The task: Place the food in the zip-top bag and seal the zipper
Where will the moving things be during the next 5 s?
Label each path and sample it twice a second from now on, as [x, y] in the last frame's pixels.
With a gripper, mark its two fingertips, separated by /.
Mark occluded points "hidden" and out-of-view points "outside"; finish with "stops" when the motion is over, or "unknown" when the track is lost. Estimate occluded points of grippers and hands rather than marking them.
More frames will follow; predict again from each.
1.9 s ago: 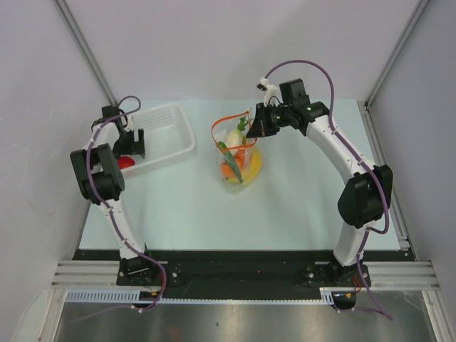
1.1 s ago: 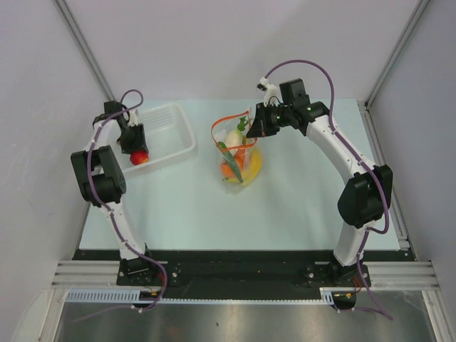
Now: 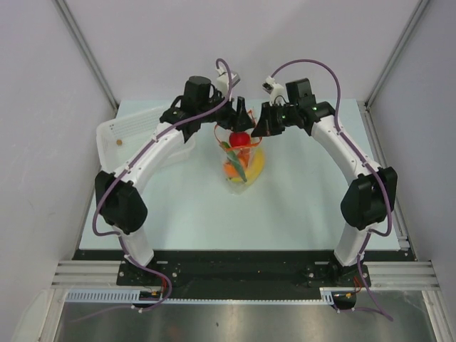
clear zip-top bag of food with orange zipper: [240, 152] [242, 151] [245, 150] [246, 150] [246, 149] [247, 149] [247, 149] [247, 149] [247, 149] [248, 151] [252, 154]
red pomegranate: [240, 140] [249, 154] [252, 154] [253, 154] [254, 152] [254, 152] [254, 152] [254, 152] [254, 152] [258, 158] [262, 161]
robot's left gripper: [240, 117]/[254, 124] [174, 95]/[195, 95] [130, 129]/[144, 126] [119, 136]/[128, 135] [115, 142]/[124, 141] [117, 143]/[126, 142] [121, 141]/[126, 140] [127, 139]/[131, 139] [216, 107]/[219, 109] [238, 131]/[252, 139] [224, 118]/[239, 128]
robot's right gripper: [252, 135]/[252, 135] [255, 136]/[255, 136] [259, 134]/[259, 134] [259, 134]/[259, 134] [259, 132]/[259, 132] [259, 132]/[259, 132] [259, 132]/[259, 132] [258, 131]/[258, 131] [259, 131]/[259, 131] [261, 135]/[261, 135] [265, 138]/[265, 138]

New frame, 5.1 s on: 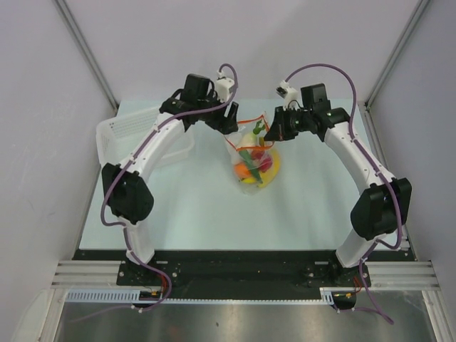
clear zip-top bag of food with orange zipper: [253, 155] [241, 150] [243, 161] [250, 165] [248, 165] [246, 168] [239, 175] [233, 181] [234, 184] [236, 185] [242, 187]
red pomegranate: [263, 162] [246, 162] [254, 165] [262, 165] [260, 165] [258, 166] [245, 177] [233, 190] stops
robot's left gripper: [225, 121]/[238, 129] [251, 133]/[251, 133] [250, 150]/[253, 153] [251, 154]/[258, 159] [248, 151]/[258, 157] [248, 153]/[248, 153] [235, 160]/[235, 160] [226, 174]/[226, 174] [229, 171]/[229, 171] [232, 176]/[232, 176] [233, 170]/[233, 172]
robot's right gripper: [265, 139]/[265, 139] [253, 143]/[253, 143] [261, 137]/[261, 137] [258, 139]/[258, 139] [254, 141]/[254, 141] [253, 136]/[259, 138] [276, 132]/[286, 127] [263, 180]/[267, 169] [262, 177]/[266, 162] [260, 175]/[263, 160] [258, 171]/[258, 171]

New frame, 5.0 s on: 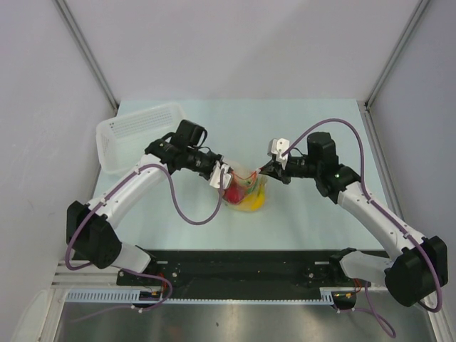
clear zip-top bag of food with orange zipper: [242, 187] [244, 181] [249, 183] [251, 184] [251, 184] [248, 182] [250, 181] [255, 179] [255, 176] [254, 145] [251, 164]
red pomegranate: [234, 193] [232, 182] [237, 186] [238, 187] [238, 187] [241, 187] [245, 187] [249, 186] [248, 182] [246, 152] [249, 163]
small brown food ball: hidden hidden hidden hidden hidden [229, 184] [233, 184] [237, 183] [237, 180] [237, 151] hidden
robot's left gripper: [233, 172]/[233, 172] [236, 135]/[236, 159] [263, 150]/[261, 169] [267, 159]/[265, 170] [265, 165]/[264, 167] [254, 161]/[253, 163] [241, 159]/[241, 160] [224, 157]/[224, 158] [211, 154]/[211, 156] [215, 117]/[216, 118] [215, 186]/[215, 187]
robot's right gripper: [258, 171]/[258, 171] [262, 169]/[262, 169] [265, 167]/[265, 167] [264, 167]/[264, 167] [264, 167]/[264, 167] [268, 165]/[268, 165] [277, 163]/[277, 163] [286, 165]/[286, 165] [289, 164]/[289, 164] [288, 137]/[288, 137] [283, 176]/[283, 176]

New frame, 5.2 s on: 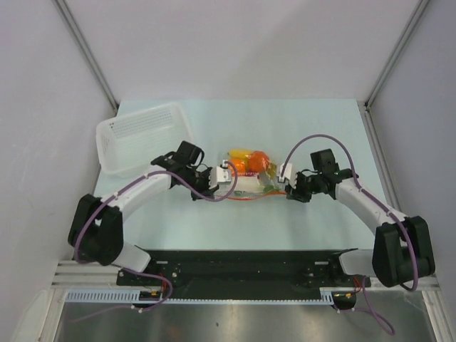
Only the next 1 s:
robot's left gripper: [214, 195]/[214, 198] [214, 166]/[219, 189] [172, 100]/[190, 105]
robot's right gripper: [287, 197]/[287, 192] [293, 195]/[302, 172] [297, 134]/[318, 123]

